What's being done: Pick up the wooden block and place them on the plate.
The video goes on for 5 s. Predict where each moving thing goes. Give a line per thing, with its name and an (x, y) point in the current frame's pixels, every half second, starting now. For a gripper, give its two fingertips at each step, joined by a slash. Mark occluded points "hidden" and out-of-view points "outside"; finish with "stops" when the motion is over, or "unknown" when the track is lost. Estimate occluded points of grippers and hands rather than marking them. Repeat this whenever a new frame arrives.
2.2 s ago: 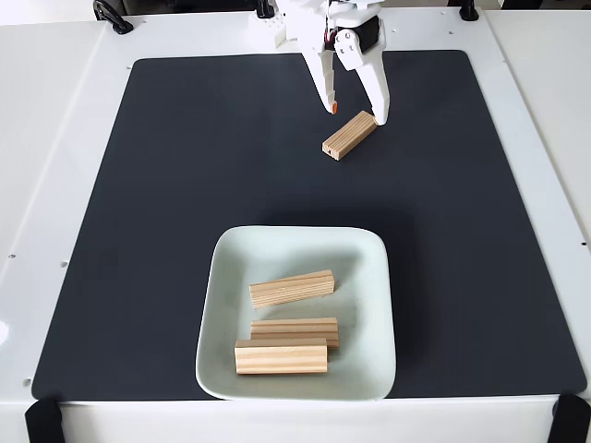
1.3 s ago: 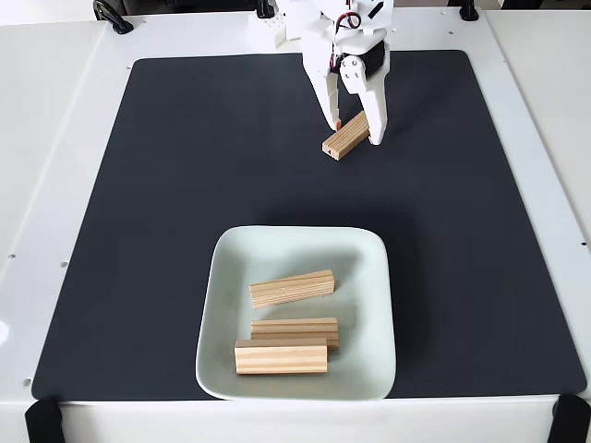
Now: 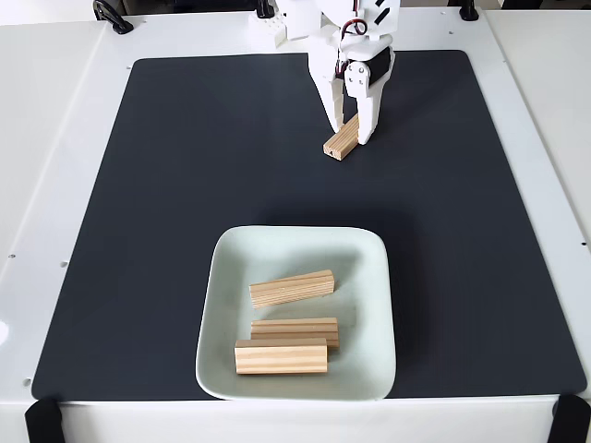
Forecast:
wooden block: (347, 136) (362, 110) (274, 189) (290, 212) (287, 216) (285, 216) (283, 270) (283, 283) stops
gripper: (343, 143)/(353, 147) (356, 121)/(365, 121) (277, 193)/(276, 196) (287, 220)/(287, 225) (284, 220)/(285, 225) (285, 220)/(285, 225) (290, 219)/(293, 243) (293, 204)/(297, 221) (311, 96)/(314, 82) outside outside

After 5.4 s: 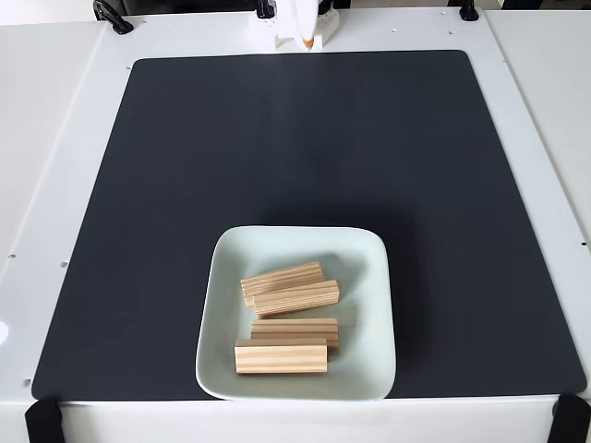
gripper: (306, 63)/(306, 62) (305, 105)/(305, 105) stops

